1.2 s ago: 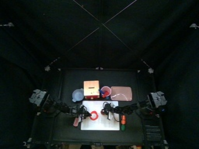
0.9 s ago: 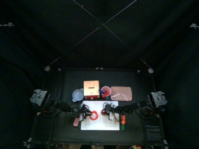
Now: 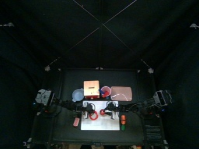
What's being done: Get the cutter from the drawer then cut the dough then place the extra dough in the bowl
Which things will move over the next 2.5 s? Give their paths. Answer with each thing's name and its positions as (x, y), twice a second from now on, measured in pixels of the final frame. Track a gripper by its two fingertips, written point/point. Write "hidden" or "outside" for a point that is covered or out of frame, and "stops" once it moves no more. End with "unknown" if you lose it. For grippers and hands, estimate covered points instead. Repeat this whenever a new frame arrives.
red dough ring: (93, 115) (85, 108) (78, 94) stops
left gripper: (93, 114)/(92, 114) (84, 105)/(83, 106) (77, 93)/(77, 94) (76, 91)/(76, 92) stops

